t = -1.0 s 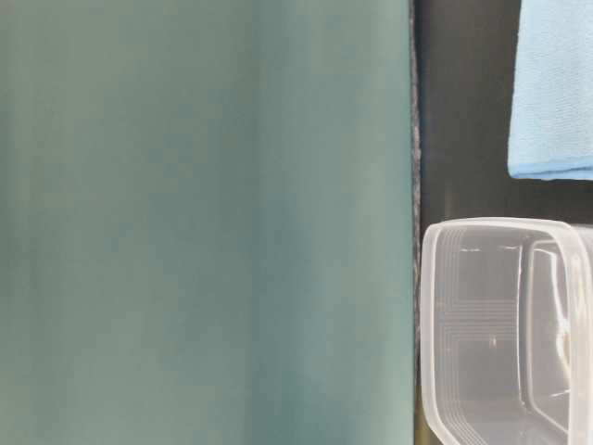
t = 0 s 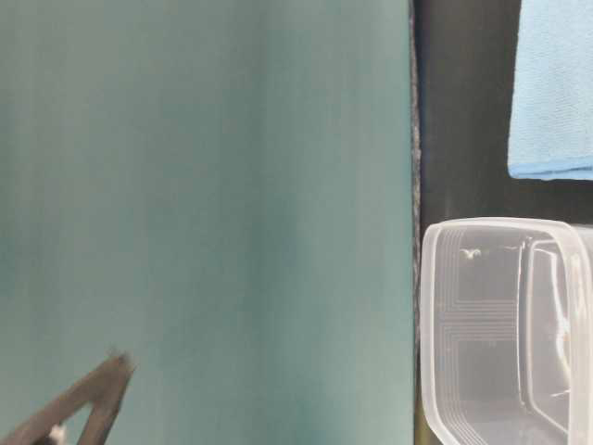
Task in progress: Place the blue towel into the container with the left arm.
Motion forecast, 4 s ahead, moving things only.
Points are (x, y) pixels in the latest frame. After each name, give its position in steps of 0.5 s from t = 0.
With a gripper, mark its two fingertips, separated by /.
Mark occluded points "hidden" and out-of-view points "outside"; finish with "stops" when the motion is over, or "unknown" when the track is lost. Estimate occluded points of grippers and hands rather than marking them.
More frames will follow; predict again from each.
light blue folded towel: (554, 91) (554, 91) (554, 91) (553, 93) (552, 96) (509, 83) (291, 181) (322, 306) (379, 324)
black and white gripper: (127, 362)/(120, 356) (216, 185)/(209, 177) (432, 33)/(427, 26) (495, 42)/(490, 35) (555, 53)/(551, 46) (468, 39)/(462, 34) (243, 178)/(236, 174) (279, 315)/(271, 312) (335, 340)/(327, 337)

